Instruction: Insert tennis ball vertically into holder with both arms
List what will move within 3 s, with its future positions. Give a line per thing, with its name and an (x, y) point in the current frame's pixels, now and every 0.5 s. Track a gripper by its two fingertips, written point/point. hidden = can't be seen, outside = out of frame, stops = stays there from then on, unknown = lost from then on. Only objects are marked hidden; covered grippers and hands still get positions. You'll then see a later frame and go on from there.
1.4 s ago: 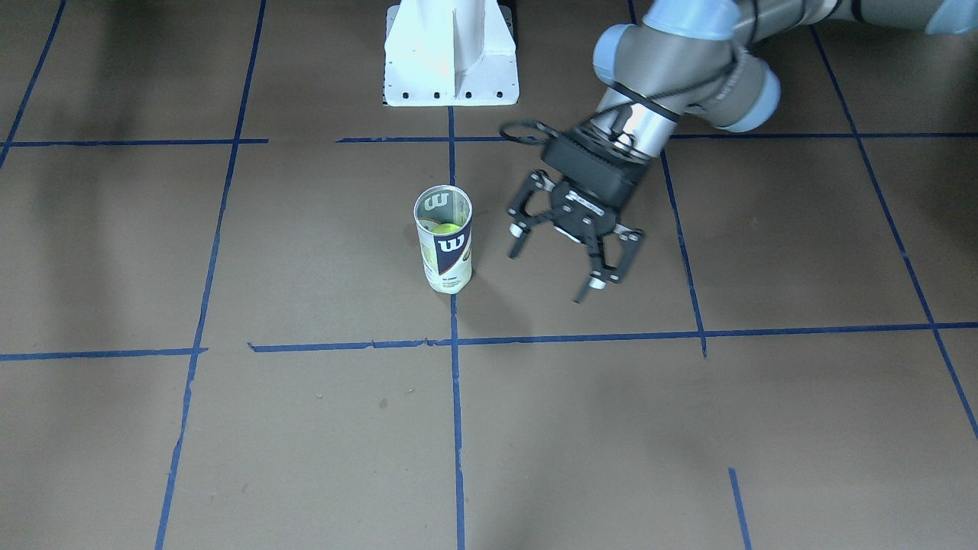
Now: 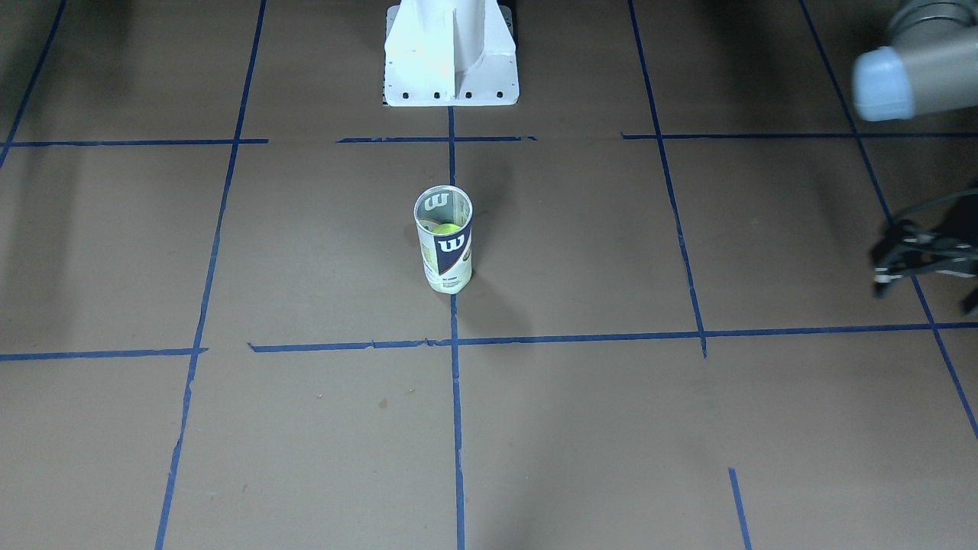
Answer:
robot's left gripper: outside/(939, 283) outside/(976, 219) outside outside stops

